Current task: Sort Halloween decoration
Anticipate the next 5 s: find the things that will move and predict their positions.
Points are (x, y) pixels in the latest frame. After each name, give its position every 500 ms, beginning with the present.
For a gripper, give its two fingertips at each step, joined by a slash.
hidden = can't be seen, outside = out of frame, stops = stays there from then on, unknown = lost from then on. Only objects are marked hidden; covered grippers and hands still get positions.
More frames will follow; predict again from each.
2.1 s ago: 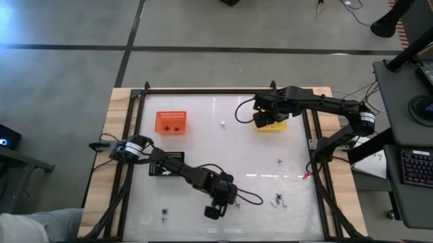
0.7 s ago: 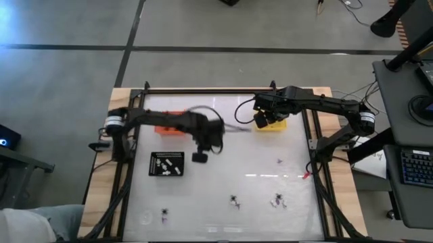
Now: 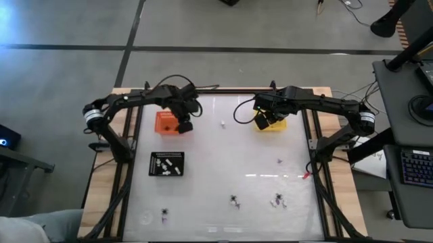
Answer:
robot's left gripper: (188, 120)/(188, 120) (179, 116)/(179, 116) (175, 118)/(176, 120) (174, 113)/(176, 117) (172, 109)/(175, 113) stops
robot's right gripper: (272, 117)/(275, 116) (272, 118)/(275, 115) (272, 118)/(274, 115) (252, 115)/(254, 112) (233, 117)/(237, 115) (222, 119)/(228, 116) (219, 122)/(224, 119) (221, 123)/(226, 121) (223, 126)/(227, 125) (223, 128)/(224, 127) (217, 138)/(218, 138)

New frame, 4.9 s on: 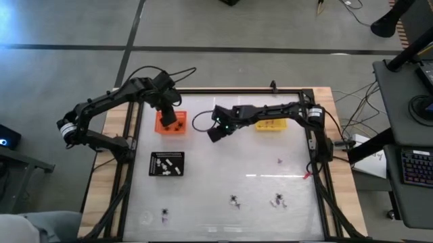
white toy ghost: hidden hidden hidden (182, 156) (181, 153) (180, 151) (176, 154) (174, 157) (173, 162) stops
robot's left gripper: (173, 109)/(174, 114) (172, 109)/(173, 114) (170, 108)/(172, 112) (171, 104)/(172, 109) (171, 100)/(173, 105) (170, 101)/(172, 106) (170, 101)/(172, 106) (170, 102)/(171, 106) (170, 102)/(171, 107) (166, 116)/(166, 121) (161, 136)/(162, 140)
robot's right gripper: (219, 134)/(219, 134) (197, 145)/(197, 145) (187, 149)/(187, 149) (184, 158)/(184, 158) (183, 168)/(183, 168) (181, 153)/(181, 153) (174, 157)/(175, 157) (176, 158)/(176, 158) (174, 160)/(176, 157) (193, 148)/(196, 145) (225, 125)/(229, 121)

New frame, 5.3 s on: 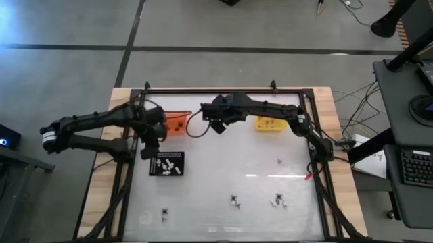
robot's left gripper: (159, 148)/(159, 152) (158, 176)/(158, 180) (156, 203)/(155, 209) (164, 215)/(163, 221) (164, 218)/(163, 224) (164, 218)/(164, 224) (163, 218)/(163, 222) (163, 219)/(163, 219) (161, 220)/(161, 220) (164, 217)/(164, 217) (174, 206)/(174, 206)
robot's right gripper: (229, 114)/(233, 111) (235, 101)/(239, 97) (239, 94)/(243, 90) (239, 95)/(243, 91) (239, 96)/(242, 92) (239, 96)/(242, 92) (239, 96)/(242, 92) (239, 96)/(242, 92) (239, 96)/(242, 92) (244, 89)/(249, 85) (252, 85)/(257, 82)

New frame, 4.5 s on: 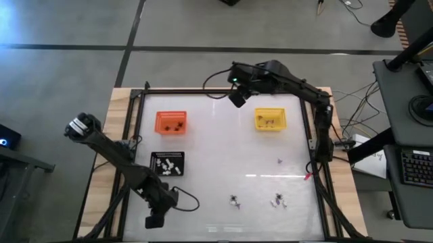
purple toy bat: hidden hidden hidden (200, 162) (210, 134) (219, 115) (224, 106) (227, 99) (230, 92) (227, 102) (224, 111)
robot's left gripper: (164, 217)/(164, 217) (174, 206)/(174, 206) (190, 188)/(190, 188) (203, 160)/(203, 160) (210, 131)/(210, 131) (221, 111)/(221, 111) (225, 103)/(225, 103) (227, 96)/(227, 96) (230, 90)/(230, 90) stops
robot's right gripper: (244, 89)/(249, 85) (252, 85)/(257, 82) (255, 84)/(259, 80) (258, 78)/(262, 75) (258, 79)/(262, 75) (263, 71)/(268, 68) (262, 78)/(267, 75) (262, 88)/(267, 85) (250, 91)/(255, 88) (238, 98)/(240, 94) (232, 97)/(234, 94)

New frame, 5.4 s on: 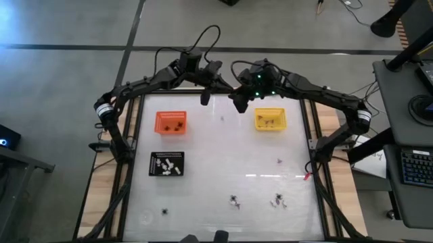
purple toy bat: (222, 119) (216, 113) (210, 107) (208, 105) (208, 105) hidden hidden hidden hidden hidden hidden
robot's left gripper: (232, 89)/(232, 89) (224, 92)/(224, 92) (219, 75)/(219, 77) (208, 63)/(209, 67) (202, 58)/(203, 62) (202, 58)/(203, 62) (201, 58)/(203, 62) (201, 59)/(203, 63) (201, 59)/(202, 63) (200, 58)/(202, 62) (196, 66)/(198, 70)
robot's right gripper: (229, 96)/(231, 93) (229, 98)/(231, 95) (224, 103)/(226, 99) (217, 100)/(220, 96) (207, 100)/(209, 96) (207, 101)/(209, 97) (206, 104)/(209, 101) (208, 105)/(210, 102) (212, 104)/(212, 104) (224, 108)/(224, 108) (236, 106)/(237, 106)

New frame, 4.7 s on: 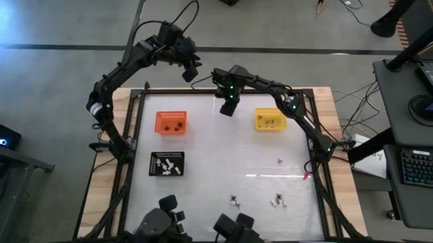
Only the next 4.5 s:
robot's left gripper: (199, 60)/(201, 64) (195, 69)/(196, 73) (195, 70)/(195, 74) (194, 70)/(195, 75) (189, 80)/(190, 84) (190, 98)/(190, 102) (190, 106)/(190, 109) stops
robot's right gripper: (231, 109)/(231, 109) (243, 106)/(243, 106) (259, 117)/(259, 116) (270, 117)/(270, 117) (270, 119)/(274, 115) (268, 121)/(274, 118) (266, 144)/(273, 141) (270, 169)/(277, 168) (277, 186)/(284, 185) (276, 196)/(283, 194)

